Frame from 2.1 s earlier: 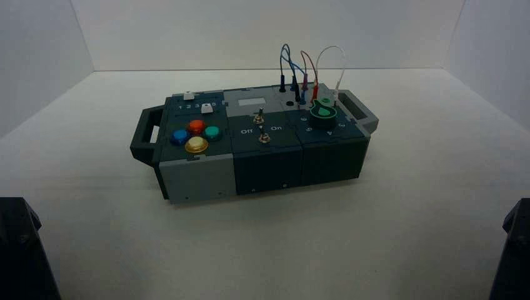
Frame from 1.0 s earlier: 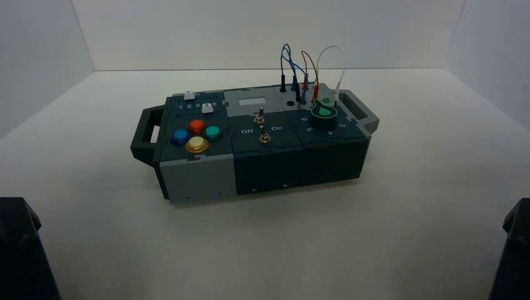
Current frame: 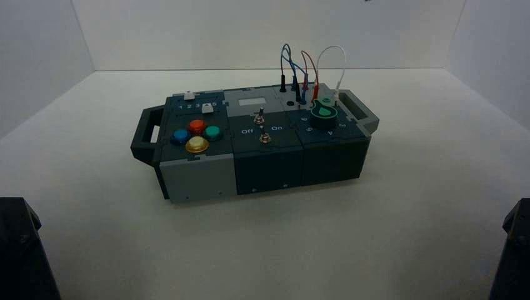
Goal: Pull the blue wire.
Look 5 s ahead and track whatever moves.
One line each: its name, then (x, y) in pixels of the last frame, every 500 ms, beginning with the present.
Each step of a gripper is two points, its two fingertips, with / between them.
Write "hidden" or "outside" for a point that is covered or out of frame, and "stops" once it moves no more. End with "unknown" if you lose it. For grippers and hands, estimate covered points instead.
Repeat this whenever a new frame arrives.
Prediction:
robot's left gripper: outside (227, 20)/(227, 20) (244, 38)/(244, 38) (244, 63)/(244, 63) (252, 71)/(252, 71) (255, 66)/(255, 66) (255, 65)/(255, 65) (256, 56)/(257, 57) (247, 46)/(248, 46) (216, 43)/(216, 43) (221, 52)/(221, 52)
robot's right gripper: outside (365, 12)/(365, 12) (345, 23)/(346, 23) (339, 26)/(345, 26) (322, 53)/(353, 49) (308, 67)/(338, 64) (300, 81)/(335, 77) (294, 86)/(329, 82) (291, 90)/(326, 85) stops

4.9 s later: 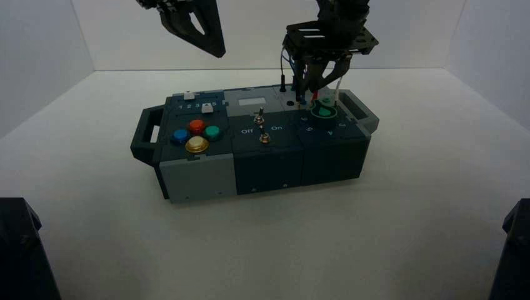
robot's left gripper: (220, 50)/(220, 50) (224, 47)/(224, 47) (235, 60)/(235, 60) (243, 58)/(243, 58) (247, 42)/(247, 42) (242, 33)/(242, 33) (236, 42)/(236, 42) (240, 48)/(240, 48) stops

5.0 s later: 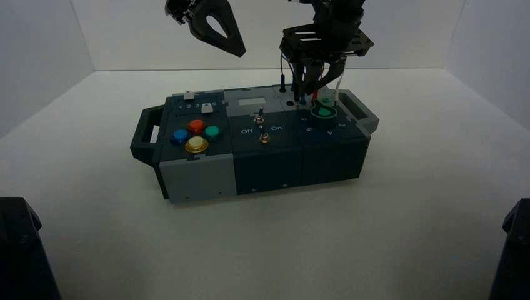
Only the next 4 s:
robot's right gripper: (293, 92)/(318, 88) (295, 95)/(316, 92) (302, 94)/(308, 93) (303, 92)/(309, 91) (305, 92)/(311, 91) (307, 76)/(313, 75) (308, 74)/(314, 73) (300, 64)/(330, 62) (308, 52)/(342, 49)

